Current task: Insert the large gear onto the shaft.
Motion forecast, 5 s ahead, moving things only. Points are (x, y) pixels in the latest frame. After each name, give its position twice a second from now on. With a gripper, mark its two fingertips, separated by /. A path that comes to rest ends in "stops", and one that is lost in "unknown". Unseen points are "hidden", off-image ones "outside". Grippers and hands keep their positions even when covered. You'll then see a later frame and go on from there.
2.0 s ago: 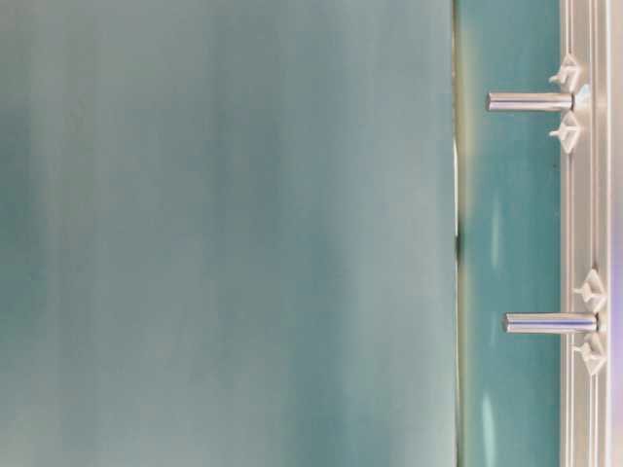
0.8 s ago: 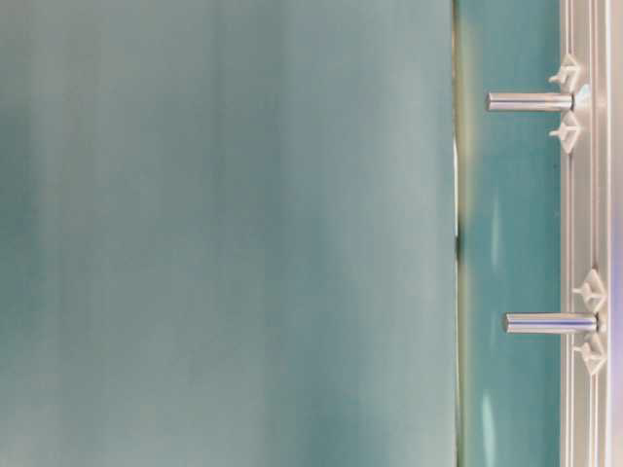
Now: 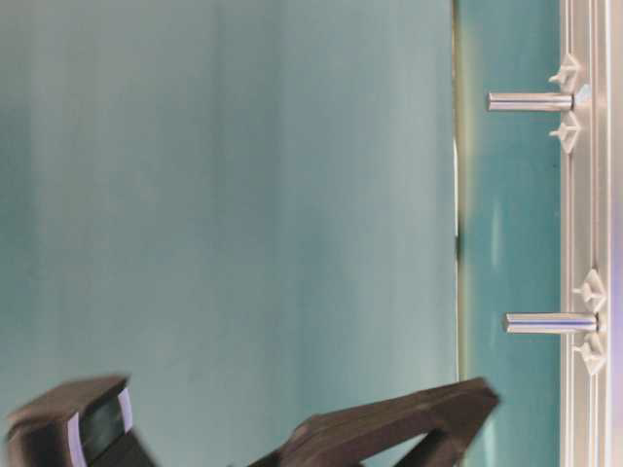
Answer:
robot's left gripper: (446, 384)/(447, 386) (591, 352)/(594, 354) outside outside outside outside outside outside outside outside outside

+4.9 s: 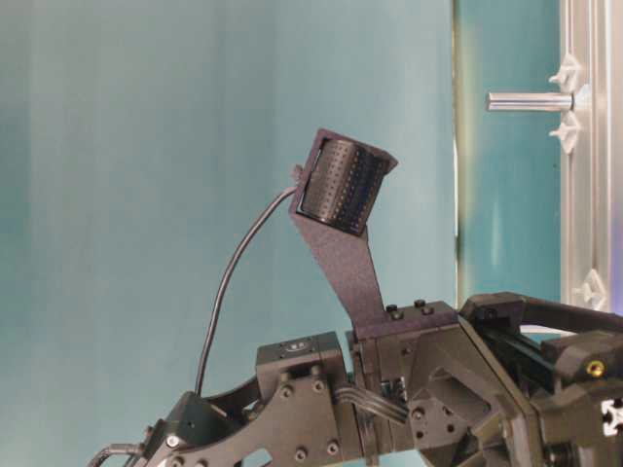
large blue gear: hidden hidden hidden hidden hidden hidden hidden hidden hidden (621, 329) (550, 298)
robot's left gripper: outside outside outside outside outside outside outside outside outside (607, 309)/outside (468, 268)/(518, 290)

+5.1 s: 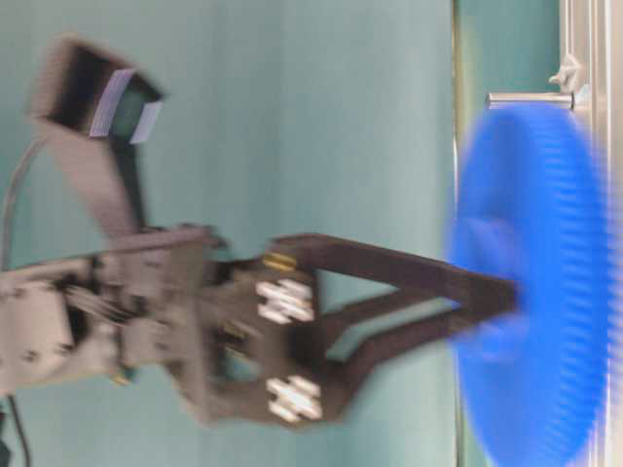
large blue gear: (531, 289) (498, 228) (466, 167) (434, 107) (454, 105) (473, 102) (492, 100) stops
robot's left gripper: (427, 254)/(463, 268) (294, 206)/(301, 216) (304, 133)/(319, 138) (375, 98)/(402, 92) (423, 80)/(458, 69) (434, 78)/(470, 66) (432, 102)/(465, 91) (436, 94)/(471, 83) (436, 89)/(471, 77) (433, 80)/(468, 65) (432, 79)/(467, 64)

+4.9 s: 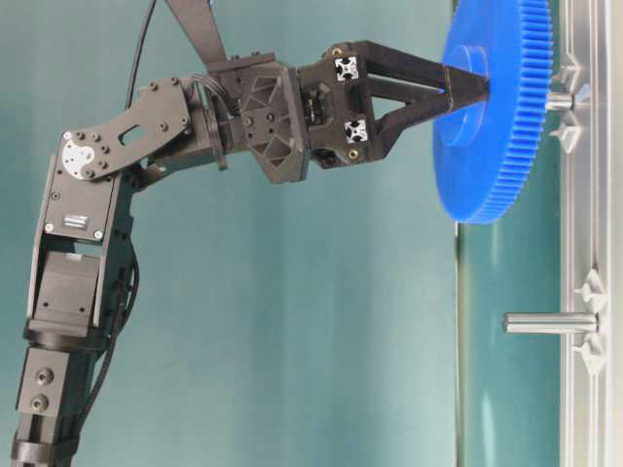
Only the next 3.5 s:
large blue gear: (493, 95) (492, 96) (545, 100) (556, 100) stops
robot's left gripper: (433, 79)/(468, 64) (430, 83)/(468, 60) (437, 92)/(475, 70) (441, 100)/(478, 80) (365, 93)/(389, 72) (347, 87)/(368, 64) (336, 86)/(355, 62) (336, 85)/(355, 62)

